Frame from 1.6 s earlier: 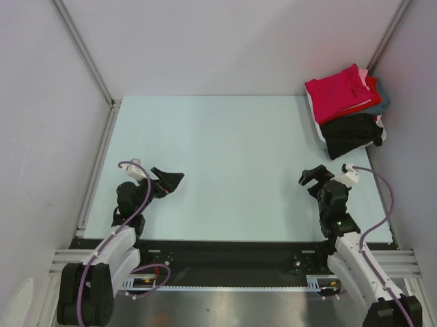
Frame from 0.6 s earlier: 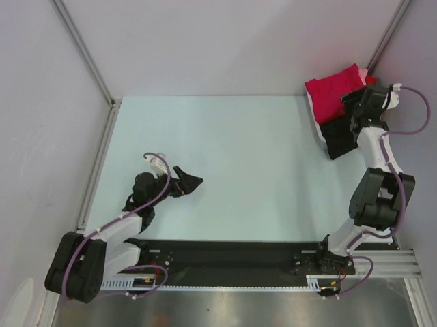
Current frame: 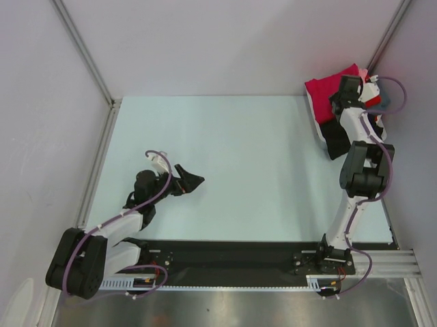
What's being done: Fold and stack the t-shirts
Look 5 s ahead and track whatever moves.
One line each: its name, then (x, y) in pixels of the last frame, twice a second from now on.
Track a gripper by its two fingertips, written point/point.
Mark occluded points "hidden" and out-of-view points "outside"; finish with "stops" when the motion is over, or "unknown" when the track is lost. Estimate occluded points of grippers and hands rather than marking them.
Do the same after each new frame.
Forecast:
crimson t-shirt: (337, 93) (301, 101) (264, 110) (260, 193) (260, 193) (260, 193) (260, 193) (260, 193) (260, 191) (262, 162) (277, 165)
robot's left gripper: (190, 181)/(203, 178) (189, 179)/(202, 177) (185, 174)/(199, 173) (190, 178)/(205, 179) (209, 188)/(223, 190) (210, 189)/(224, 191) (208, 183)/(222, 187) stops
robot's right gripper: (336, 99)/(340, 106) (308, 75)/(308, 75) (281, 84)/(301, 93) (274, 164)/(290, 167) (269, 177)/(281, 179) (265, 191)/(267, 192) (253, 141)/(264, 142) (262, 192)/(275, 194) (261, 195)/(261, 196) (263, 121)/(263, 121) (280, 134)/(280, 134)

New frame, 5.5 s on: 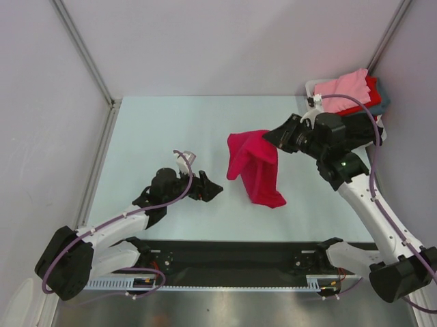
crimson t-shirt: (257, 164) (255, 174) (255, 174) (252, 178) (248, 185) (244, 187) (234, 175) (209, 196) (206, 195) (203, 195) (203, 188)
robot's left gripper: (208, 183)/(222, 188) (215, 189)/(228, 196) (224, 192)/(235, 197) (232, 192)/(232, 192) (225, 202)/(225, 202) (220, 202)/(220, 202) (177, 167)/(177, 167) (168, 170)/(168, 170) (157, 171)/(157, 171) (147, 171)/(147, 171) (147, 171)/(147, 171)
robot's right gripper: (264, 136)/(265, 136) (269, 163)/(284, 169) (267, 171)/(280, 174) (261, 172)/(276, 175) (239, 173)/(256, 171) (250, 180)/(250, 180) (291, 149)/(304, 157) (251, 183)/(266, 183) (260, 205)/(272, 206) (263, 211)/(274, 214) (262, 208)/(262, 208)

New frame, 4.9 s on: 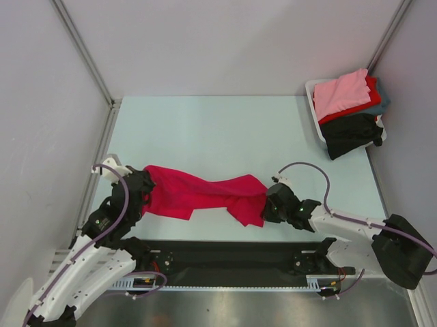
crimson t-shirt: (203, 195) (202, 167) (202, 157) (227, 182) (236, 192) stops
robot's left gripper: (146, 171)/(146, 171) (143, 158)/(143, 158) (102, 141)/(102, 141) (156, 145)/(156, 145) (160, 151)/(176, 136) (163, 163)/(177, 150) (159, 181)/(172, 167) (152, 189)/(164, 174) (147, 197)/(160, 181) (144, 198)/(156, 182) (145, 201)/(158, 185)
robot's right gripper: (261, 214)/(262, 215) (276, 159)/(276, 159) (309, 151)/(309, 151) (298, 156)/(298, 156) (300, 153)/(312, 163) (302, 181)/(308, 188) (297, 182)/(302, 189) (304, 182)/(305, 183) (302, 182)/(307, 188) (301, 184)/(302, 184) (304, 178)/(304, 178)

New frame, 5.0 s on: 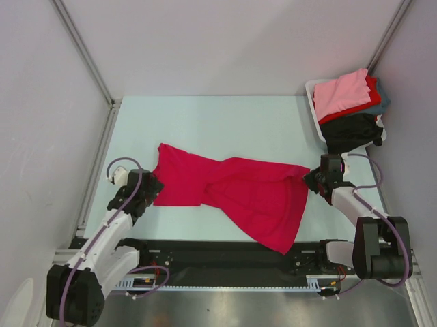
crimson t-shirt: (236, 192) (236, 192) (236, 192) (236, 192) (240, 188) (207, 165) (166, 147) (192, 153) (196, 90) (210, 89) (221, 126)
robot's left gripper: (145, 201)/(158, 185) (148, 205)/(158, 193) (152, 202)/(158, 195) (158, 194)/(158, 194) (158, 160)/(158, 160) (110, 87)/(110, 87) (40, 82)/(40, 82) (105, 62)/(105, 62) (115, 14)/(115, 14) (137, 63)/(137, 63) (146, 148)/(146, 148)
robot's right gripper: (304, 178)/(304, 178) (306, 175)/(306, 175) (306, 174)/(306, 174) (305, 174)/(305, 174) (298, 153)/(298, 153) (304, 95)/(304, 95) (340, 105)/(340, 105) (320, 99)/(320, 99) (325, 64)/(325, 64) (311, 92)/(311, 92) (299, 146)/(299, 146)

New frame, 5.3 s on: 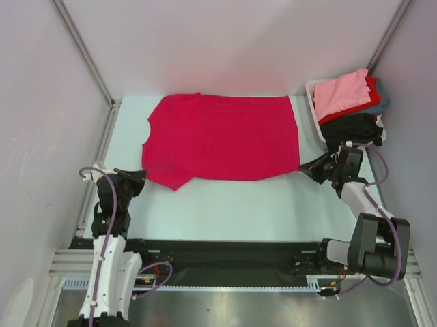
crimson t-shirt: (218, 139) (218, 138) (219, 133) (219, 131) stops
robot's left gripper: (144, 171)/(144, 171) (147, 171)/(147, 171) (145, 137)/(145, 137) (152, 119)/(152, 119) (154, 111)/(154, 111) (157, 109)/(157, 109) (150, 121)/(157, 103) (147, 157)/(151, 139) (149, 162)/(153, 146) (149, 165)/(151, 151) (146, 156)/(146, 156)
robot's right gripper: (300, 167)/(300, 167) (300, 162)/(300, 162) (299, 144)/(299, 144) (298, 139)/(298, 139) (298, 135)/(298, 135) (299, 130)/(300, 131) (296, 134)/(302, 142) (290, 157)/(294, 165) (292, 156)/(294, 160) stops

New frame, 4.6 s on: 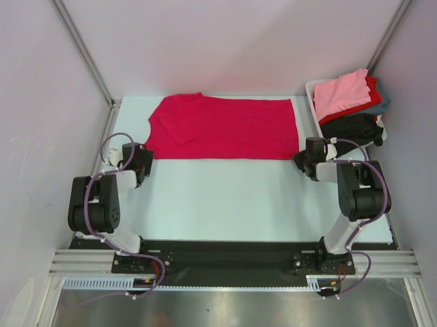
crimson t-shirt: (219, 128) (219, 128) (220, 124) (222, 135) (223, 145) (225, 144) (222, 149) (220, 159) (220, 163) stops
robot's left gripper: (149, 164)/(151, 152) (146, 154)/(146, 154) (142, 147)/(142, 147) (140, 144)/(140, 144) (145, 181)/(145, 181) (146, 135)/(146, 135) (134, 192)/(134, 192) (132, 201)/(135, 189) (131, 167)/(139, 152) (149, 119)/(158, 107) (159, 107)/(169, 96)
robot's right gripper: (296, 157)/(296, 157) (295, 157)/(295, 157) (298, 150)/(298, 150) (310, 141)/(310, 141) (308, 178)/(308, 178) (308, 177)/(308, 177) (308, 179)/(308, 179) (310, 179)/(315, 189) (307, 149)/(315, 156) (292, 117)/(302, 122) (289, 119)/(299, 123)

